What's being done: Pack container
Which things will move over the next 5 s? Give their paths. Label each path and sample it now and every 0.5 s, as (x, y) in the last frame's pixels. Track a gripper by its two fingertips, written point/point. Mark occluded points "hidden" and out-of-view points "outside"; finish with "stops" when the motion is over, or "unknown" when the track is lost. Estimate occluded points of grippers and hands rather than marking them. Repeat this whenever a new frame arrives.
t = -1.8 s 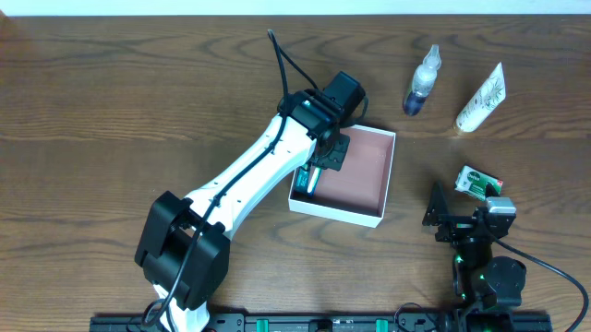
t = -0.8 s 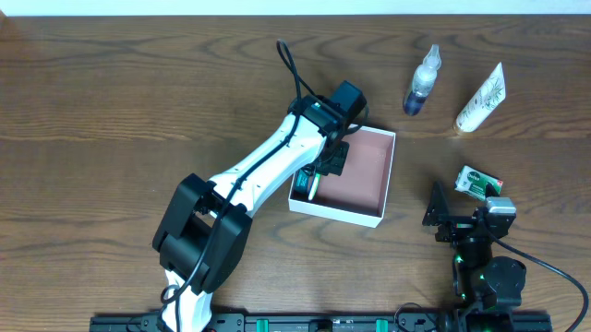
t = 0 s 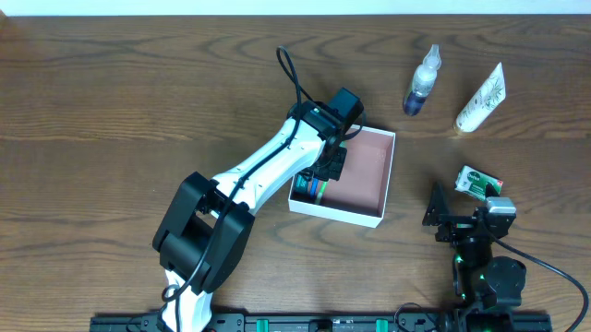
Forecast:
green and white toothbrush: (331, 172) (336, 174) (342, 177) stops
robot's left gripper: (318, 170)/(324, 171) (320, 168)/(325, 169) (329, 167)/(332, 168) (350, 168)/(351, 169) (360, 174)/(361, 174) (365, 183)/(365, 184) (367, 175)/(367, 176) (364, 172)/(365, 173) (345, 156)/(346, 157) (357, 166)/(358, 166) (359, 174)/(360, 174)

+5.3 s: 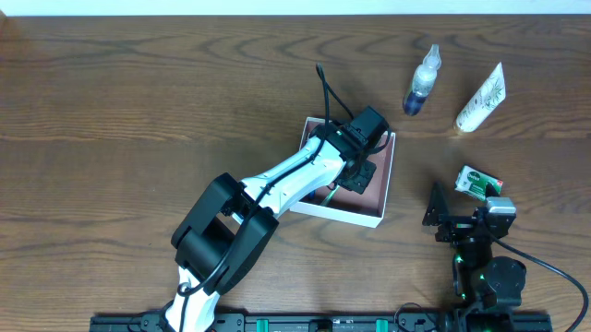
green and white toothbrush: (344, 177) (344, 177) (344, 177) (344, 177) (344, 177) (336, 175) (330, 173) (331, 174) (333, 174) stops
robot's left gripper: (355, 178)/(356, 179) (356, 179)/(356, 179) (355, 174)/(355, 175) (353, 176)/(354, 177) (352, 176)/(353, 177) (347, 172)/(348, 173) (342, 168)/(342, 168) (336, 164)/(336, 164) (347, 173)/(347, 174) stops

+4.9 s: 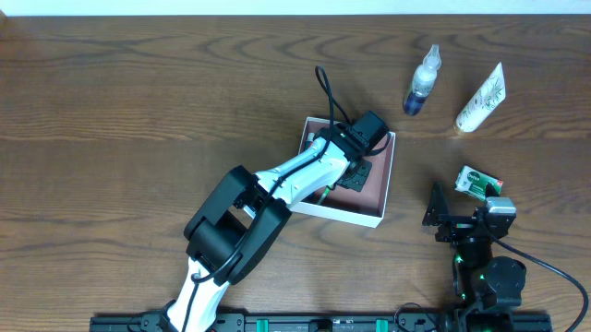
robot's left gripper: (348, 175)/(349, 175) (347, 174)/(348, 175) (338, 170)/(339, 171) (334, 168)/(335, 168) (333, 165)/(335, 165) (342, 141)/(347, 144) (288, 108)/(333, 126) (203, 105)/(251, 106) (161, 116)/(209, 108) (154, 119)/(202, 110) (154, 119)/(202, 110)
robot's right gripper: (437, 184)/(486, 186) (437, 184)/(486, 186) (437, 184)/(486, 186) (437, 184)/(486, 186) (437, 184)/(486, 186) (437, 184)/(486, 186) (437, 184)/(486, 186) (437, 184)/(486, 186) (437, 184)/(486, 186) (437, 184)/(486, 186) (428, 184)/(459, 186)

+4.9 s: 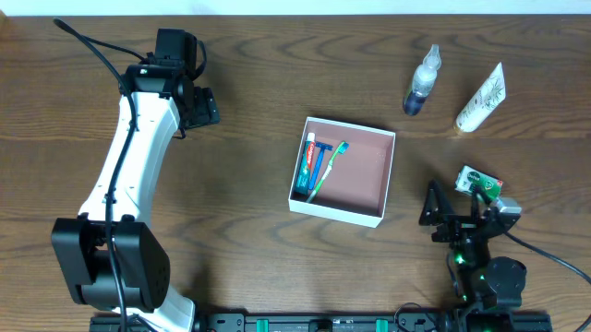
green and white toothbrush: (327, 172) (327, 172) (327, 172) (327, 172) (327, 172) (329, 176) (330, 180) (331, 184) (332, 180) stops
small Colgate toothpaste tube: (306, 163) (306, 163) (306, 163) (306, 163) (306, 163) (308, 171) (310, 179) (312, 185) (312, 181) stops
blue razor: (319, 165) (319, 165) (319, 165) (319, 165) (319, 165) (320, 170) (321, 176) (321, 180) (323, 176) stops
robot's right gripper: (433, 183)/(471, 186) (410, 195)/(432, 187) (404, 166)/(441, 165) (385, 166)/(431, 167) (377, 172)/(414, 175) (384, 182)/(403, 184) (394, 179)/(395, 179) (394, 177)/(394, 177) (394, 176)/(394, 176) (382, 176)/(407, 176) (391, 158)/(429, 157)

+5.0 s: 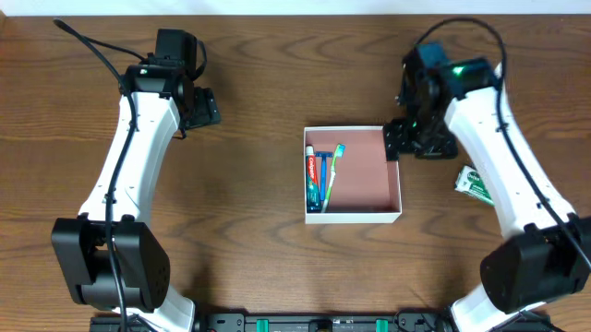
robot's right gripper: (391, 158)/(429, 157) (451, 158)/(508, 163) (479, 157)/(530, 176) (485, 160)/(521, 196) (481, 111)/(526, 128) (488, 92)/(532, 99) (486, 89)/(530, 95) (508, 100)/(564, 115) (535, 168)/(572, 213) (527, 170)/(520, 218) (519, 177)/(507, 218)

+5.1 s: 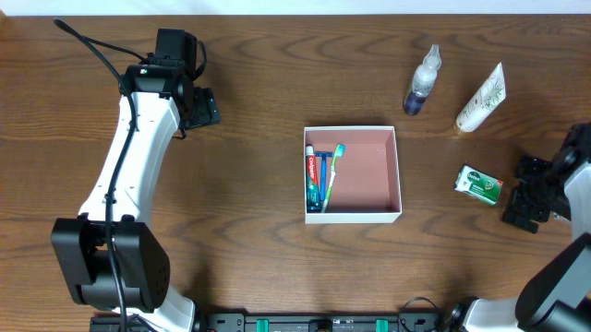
green and white soap pack: (478, 184) (478, 184) (478, 184) (478, 184) (478, 184) (478, 184) (478, 184) (478, 186) (478, 185) (479, 183) (432, 158)
robot's right gripper: (516, 178)/(504, 219) (498, 167)/(488, 208) (490, 172)/(481, 211) (491, 170)/(483, 209) (487, 172)/(479, 210) (486, 170)/(478, 208) (479, 172)/(471, 201) (476, 177)/(471, 195) (474, 188)/(472, 206) (472, 174)/(477, 194) (437, 148)/(449, 165)

